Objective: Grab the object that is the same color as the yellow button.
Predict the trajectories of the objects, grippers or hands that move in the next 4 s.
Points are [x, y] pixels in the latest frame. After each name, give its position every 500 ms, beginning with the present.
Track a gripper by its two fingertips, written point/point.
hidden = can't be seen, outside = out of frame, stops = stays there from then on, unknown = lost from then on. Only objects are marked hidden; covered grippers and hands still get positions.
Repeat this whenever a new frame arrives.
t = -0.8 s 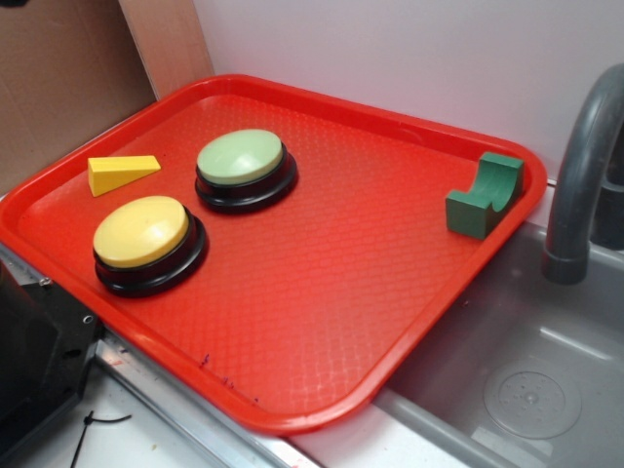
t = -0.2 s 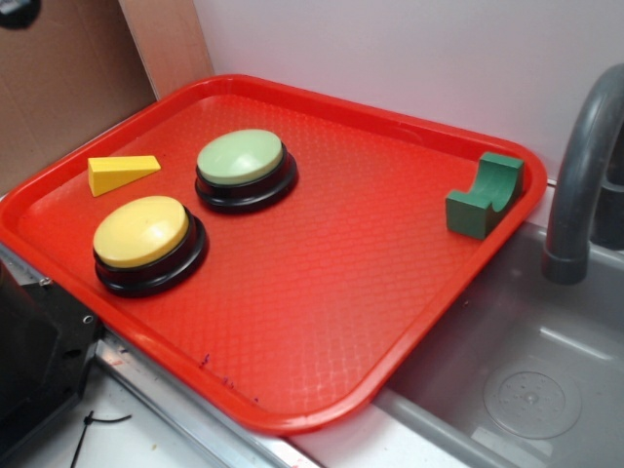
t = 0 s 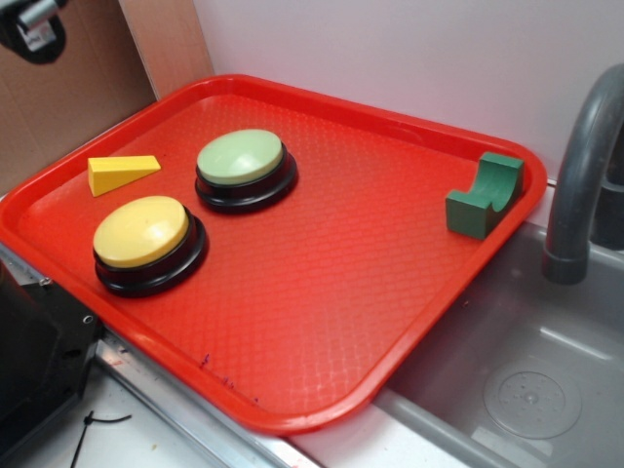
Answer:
yellow wedge block: [121, 173] [121, 173] [121, 173] [121, 173] [122, 173] [123, 172] [128, 146] [142, 73] [163, 9]
robot's right gripper: [17, 22]/[60, 48] [46, 75]/[78, 104] [59, 115]/[92, 141] [77, 140]/[108, 166] [94, 168]/[122, 193] [104, 175]/[125, 195] [107, 170]/[130, 187] [118, 90]/[154, 97] [168, 7]/[209, 14]

